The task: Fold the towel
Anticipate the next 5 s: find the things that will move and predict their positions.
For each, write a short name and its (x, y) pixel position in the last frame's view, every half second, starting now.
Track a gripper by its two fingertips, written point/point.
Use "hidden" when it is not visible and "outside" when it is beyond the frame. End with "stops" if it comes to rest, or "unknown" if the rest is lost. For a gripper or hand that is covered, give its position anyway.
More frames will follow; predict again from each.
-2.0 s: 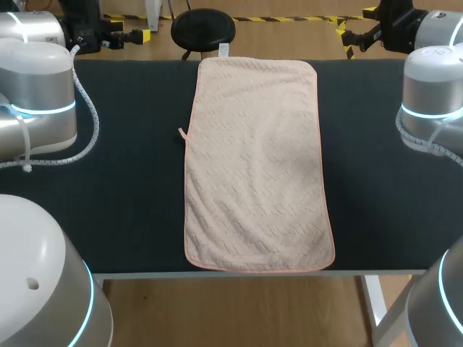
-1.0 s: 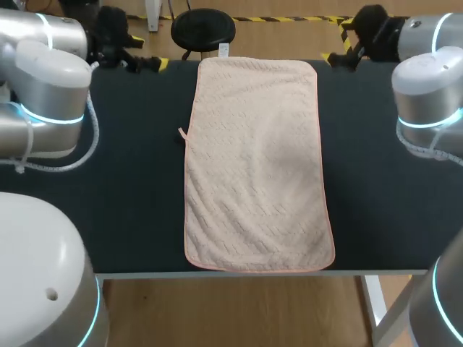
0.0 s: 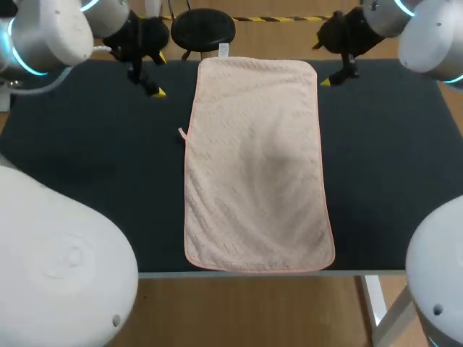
pink towel: (257, 166) (257, 166) (257, 166) (257, 166) (257, 166) (257, 166) (257, 166) (257, 166) (257, 166) (257, 161) (257, 141)
robot's left gripper: (165, 66)/(164, 94) (174, 80)/(172, 105) (186, 95)/(190, 121) (196, 111)/(198, 136) (203, 120)/(204, 144) (205, 122)/(205, 145) (204, 124)/(204, 147) (204, 127)/(204, 150) (205, 134)/(205, 142) (204, 127)/(204, 127) (196, 84)/(196, 84)
robot's right gripper: (321, 85)/(313, 54) (318, 98)/(315, 71) (315, 120)/(313, 93) (316, 135)/(313, 109) (317, 142)/(313, 117) (318, 149)/(313, 124) (312, 153)/(311, 129) (311, 157)/(309, 134) (312, 151)/(310, 140) (313, 134)/(313, 133) (319, 88)/(319, 87)

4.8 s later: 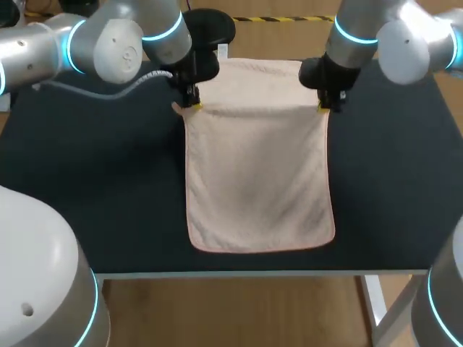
pink towel: (258, 155) (256, 121) (254, 87) (252, 54) (252, 86) (252, 116) (251, 130) (249, 130) stops
robot's left gripper: (200, 108)/(200, 108) (193, 33)/(193, 33) outside (189, 1)/(189, 1) (184, 47)/(184, 48) (187, 90)/(187, 90) (195, 101)/(195, 101) (192, 96)/(192, 97) (195, 78)/(195, 94) (169, 59)/(171, 84) (163, 69)/(159, 92)
robot's right gripper: (319, 114)/(319, 114) (318, 40)/(318, 39) outside (330, 10)/(330, 9) (327, 58)/(327, 57) (331, 99)/(330, 98) (321, 108)/(321, 107) (316, 108)/(316, 107) (317, 97)/(312, 77) (322, 86)/(317, 54) (324, 88)/(315, 57)

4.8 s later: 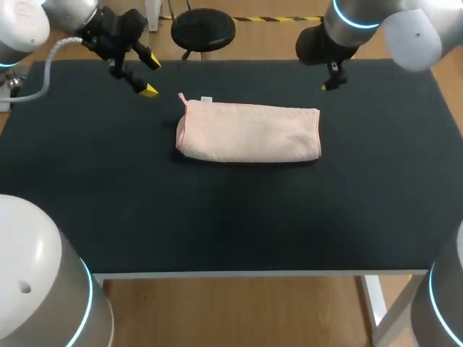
robot's right gripper: (324, 88)/(316, 57) (323, 88)/(314, 56) (324, 87)/(327, 58) (322, 89)/(336, 69) (320, 89)/(337, 83) (323, 105)/(336, 113) (319, 112)/(328, 132) (315, 113)/(328, 131) (307, 120)/(320, 137) (300, 122)/(314, 140) (293, 125)/(307, 142)

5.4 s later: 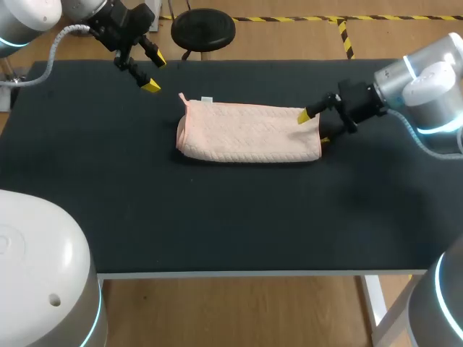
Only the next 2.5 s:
pink towel: (248, 133) (248, 133) (248, 133) (246, 131) (238, 127) (221, 127)
robot's right gripper: (297, 124)/(312, 141) (296, 124)/(310, 140) (285, 122)/(297, 139) (291, 122)/(298, 130) (265, 105)/(266, 106) (213, 111)/(214, 112)

